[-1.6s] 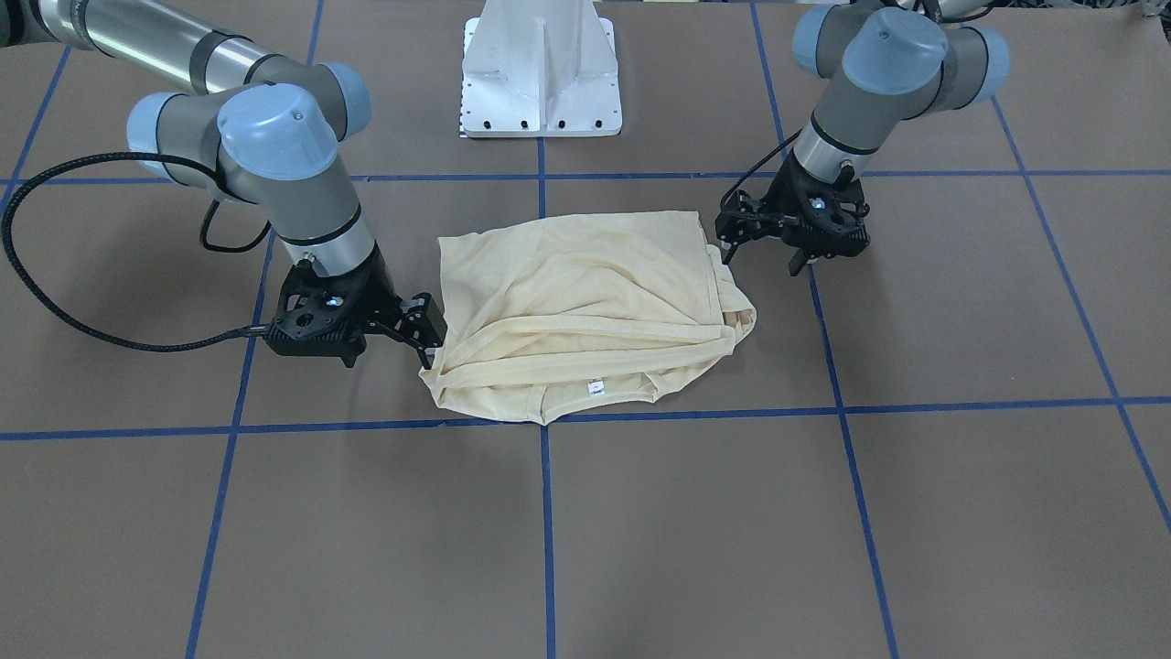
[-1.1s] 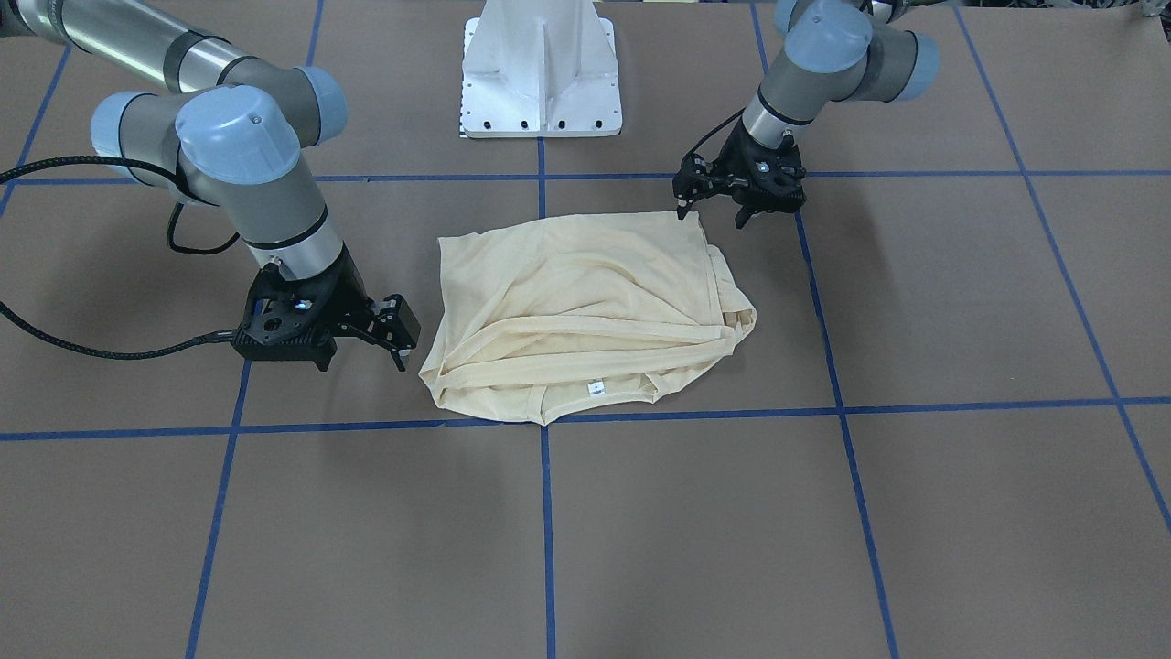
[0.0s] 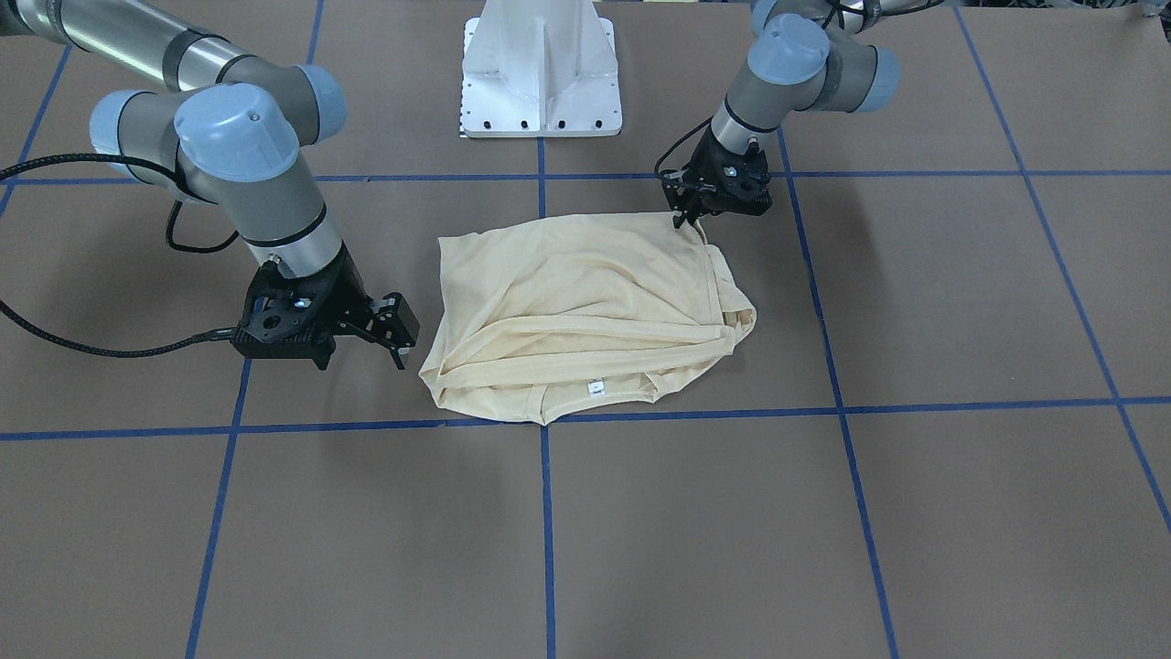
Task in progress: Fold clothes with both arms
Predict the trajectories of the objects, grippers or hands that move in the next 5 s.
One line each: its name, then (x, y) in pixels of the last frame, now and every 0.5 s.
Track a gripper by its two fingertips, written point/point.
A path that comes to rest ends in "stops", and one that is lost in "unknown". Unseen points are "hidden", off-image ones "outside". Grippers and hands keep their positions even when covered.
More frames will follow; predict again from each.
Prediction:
cream shirt: (582, 315) (595, 315) (617, 332) (653, 377) (689, 422) (711, 449) stops
robot's left gripper: (689, 227)/(674, 225) (705, 226)/(704, 226) (770, 289)/(769, 289) (793, 429)/(792, 429) (838, 537)/(837, 537) (926, 583)/(880, 573) (963, 548)/(879, 521) (943, 520)/(863, 494) (932, 513)/(853, 488) stops
robot's right gripper: (400, 365)/(328, 365) (401, 365)/(329, 365) (403, 364)/(331, 364) (405, 363)/(334, 364) (407, 363)/(335, 363) (417, 362)/(346, 363) (509, 380)/(441, 372) (586, 395)/(525, 383) (596, 397)/(558, 390) (600, 396)/(565, 390) (599, 397)/(572, 393)

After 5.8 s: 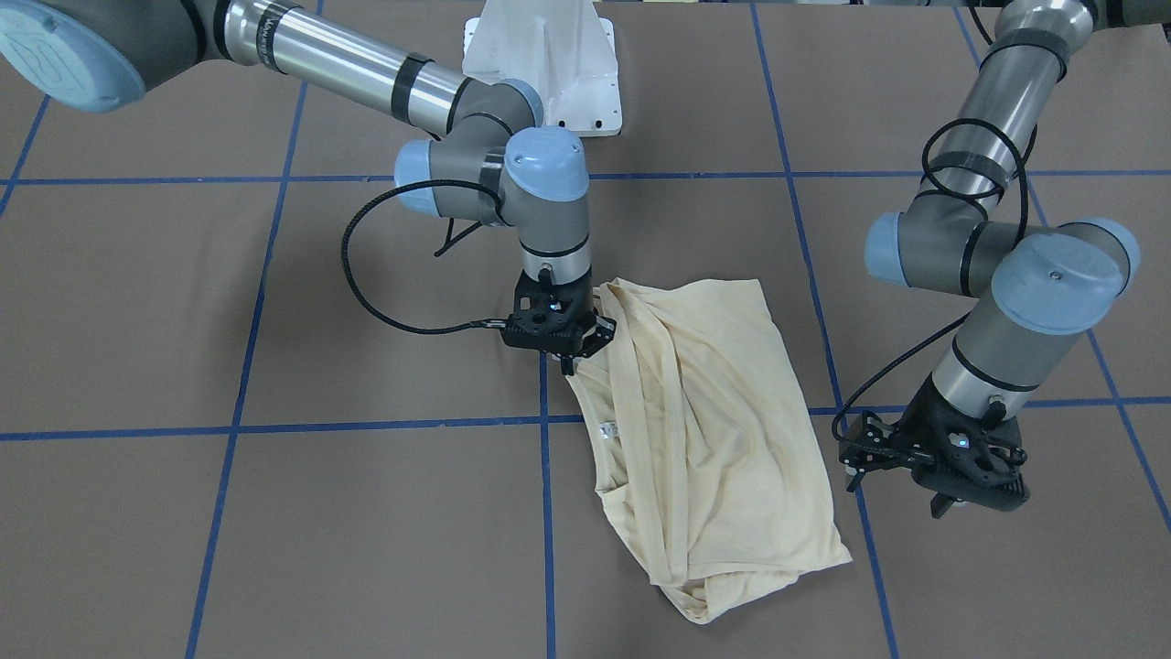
cream shirt: (706, 443) (641, 398) (584, 359) stops
robot's right gripper: (571, 374)/(570, 374) (495, 297)/(494, 297) (473, 272)/(472, 272) (516, 276)/(477, 273) (588, 297)/(534, 290) (574, 294)/(552, 291) (566, 291)/(550, 289) (554, 290)/(554, 290) (501, 274)/(501, 274) (472, 281)/(472, 281) (464, 297)/(462, 297)

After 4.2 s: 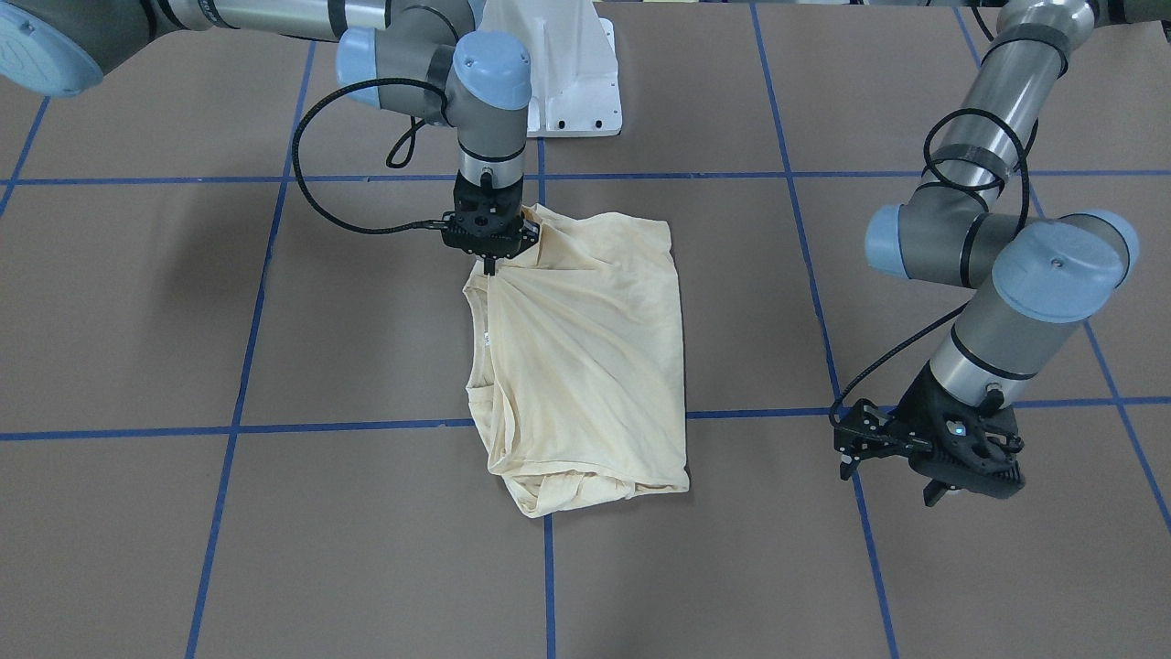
robot's left gripper: (921, 500)/(844, 475) (918, 499)/(842, 474) (918, 499)/(841, 473) (902, 478)/(827, 454) (795, 343)/(733, 319) (714, 267)/(660, 256) (680, 240)/(635, 234) (666, 238)/(635, 235) (661, 238)/(640, 236) (650, 231)/(650, 231) (648, 226)/(648, 226)
robot's right gripper: (485, 272)/(485, 272) (466, 290)/(466, 290) (474, 304)/(454, 304) (499, 310)/(433, 307) (473, 280)/(407, 279) (461, 266)/(394, 265) (460, 266)/(393, 265) (460, 266)/(393, 265) (462, 264)/(395, 264) (469, 259)/(405, 256) (498, 278)/(442, 270)

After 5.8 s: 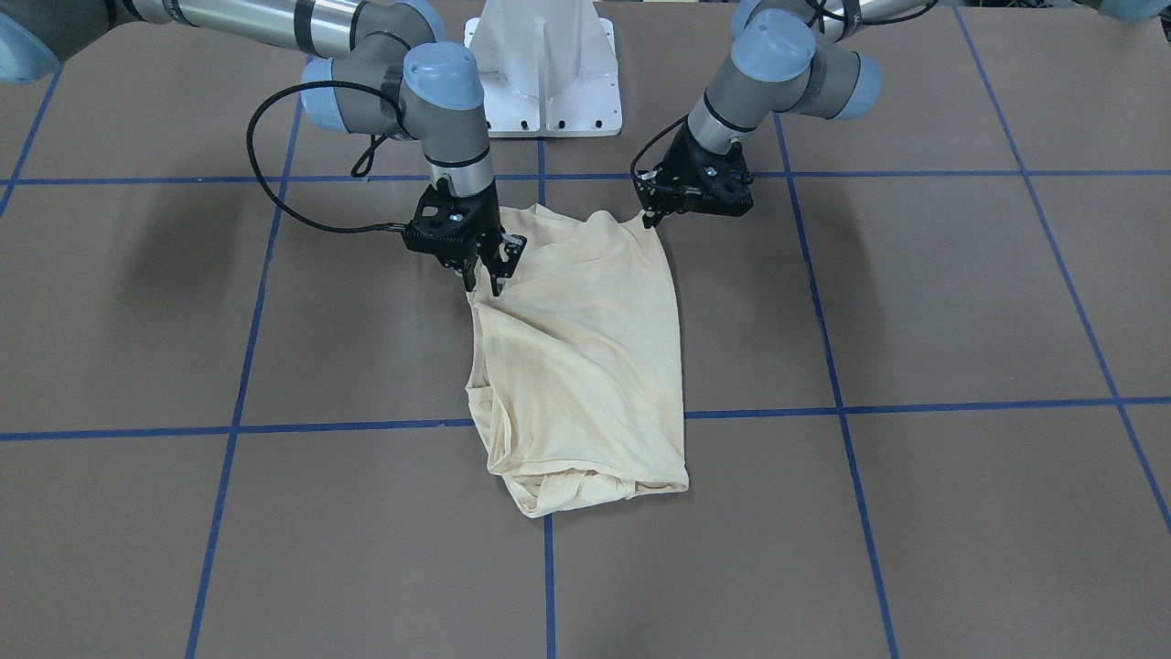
cream shirt: (578, 357) (578, 357) (578, 357) (578, 339) (580, 324) (584, 316) stops
robot's left gripper: (648, 226)/(648, 226) (648, 225)/(648, 225) (647, 223)/(647, 223) (637, 196)/(636, 196) (627, 146)/(626, 146) (630, 153)/(630, 153) stops
robot's right gripper: (501, 294)/(467, 288) (494, 292)/(477, 289) (487, 287)/(484, 286) (483, 252)/(483, 252) (476, 201)/(476, 201) (470, 242)/(465, 242) (500, 269)/(455, 269) (508, 263)/(450, 263) (500, 263)/(456, 263) (494, 264)/(464, 264) (482, 263)/(480, 263)

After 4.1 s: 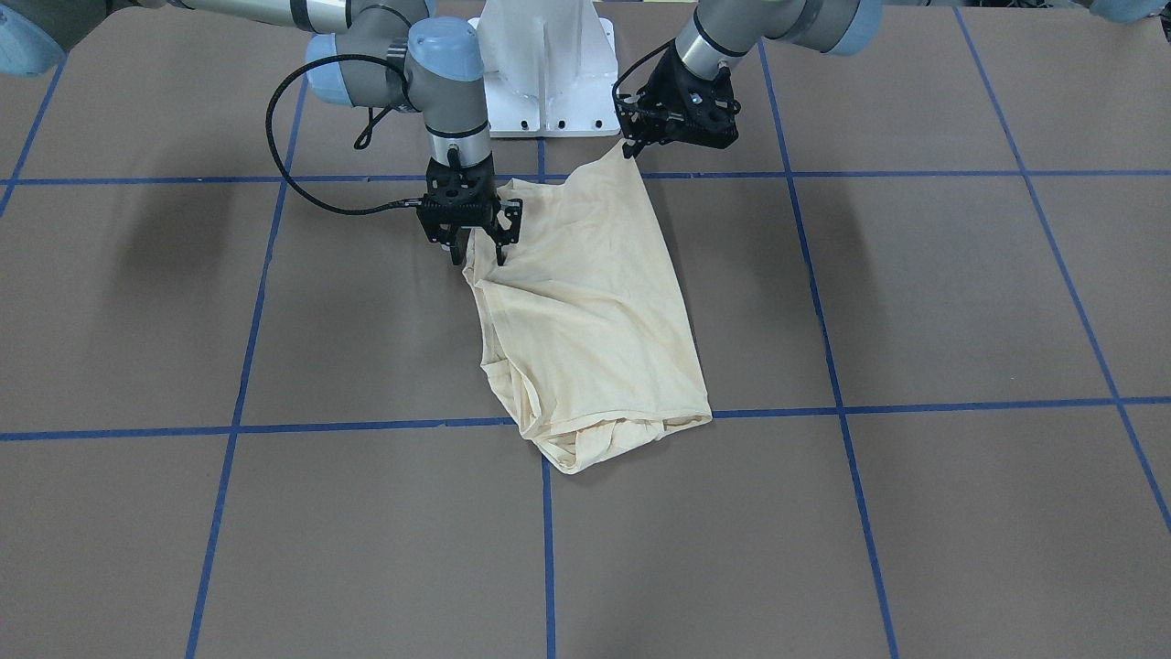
cream shirt: (585, 313) (585, 312) (585, 311) (573, 296) (558, 278) (545, 264) (544, 277) (543, 291) (543, 312) (543, 333) (543, 347)
robot's left gripper: (629, 156)/(628, 155) (628, 155)/(628, 155) (629, 155)/(628, 155) (628, 154)/(628, 154) (627, 148)/(627, 148) (620, 131)/(620, 131) (627, 152)/(626, 152) (626, 198)/(626, 198) (630, 276)/(630, 276) (643, 342)/(643, 342) (668, 373)/(645, 371)
robot's right gripper: (499, 264)/(458, 263) (493, 264)/(466, 264) (482, 263)/(480, 263) (483, 246)/(481, 246) (475, 188)/(474, 188) (470, 177)/(468, 177) (452, 208)/(451, 208) (457, 247)/(455, 247) (451, 294)/(449, 294) (445, 339)/(443, 339) (466, 368)/(429, 362)

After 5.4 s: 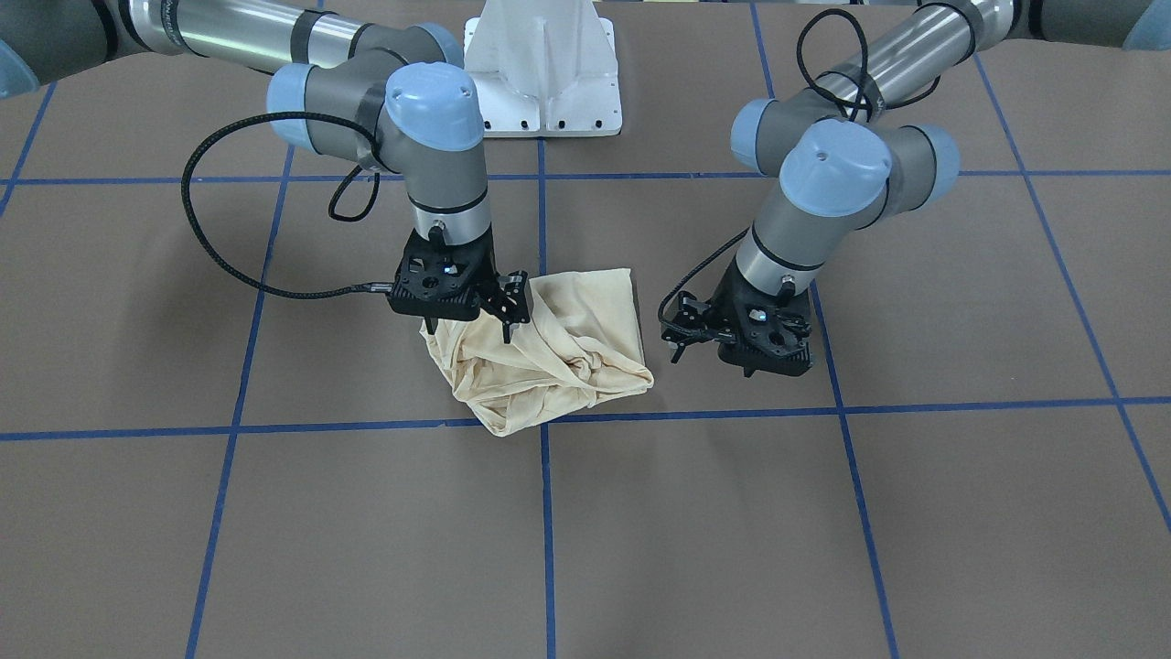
robot's left gripper: (738, 372)/(676, 360) (762, 371)/(695, 355) (765, 371)/(698, 355) (767, 371)/(700, 356) (769, 371)/(702, 356) (768, 371)/(701, 355) (769, 370)/(702, 354) (788, 357)/(720, 340) (890, 330)/(815, 308) (1084, 327)/(995, 300) outside/(1140, 264)
robot's right gripper: (503, 343)/(434, 335) (535, 290)/(471, 279) (561, 290)/(505, 281) (537, 309)/(514, 306) (507, 336)/(506, 335) (495, 416)/(474, 416) (507, 436)/(440, 440) (466, 417)/(388, 418) (294, 381)/(207, 389) (73, 339)/outside outside

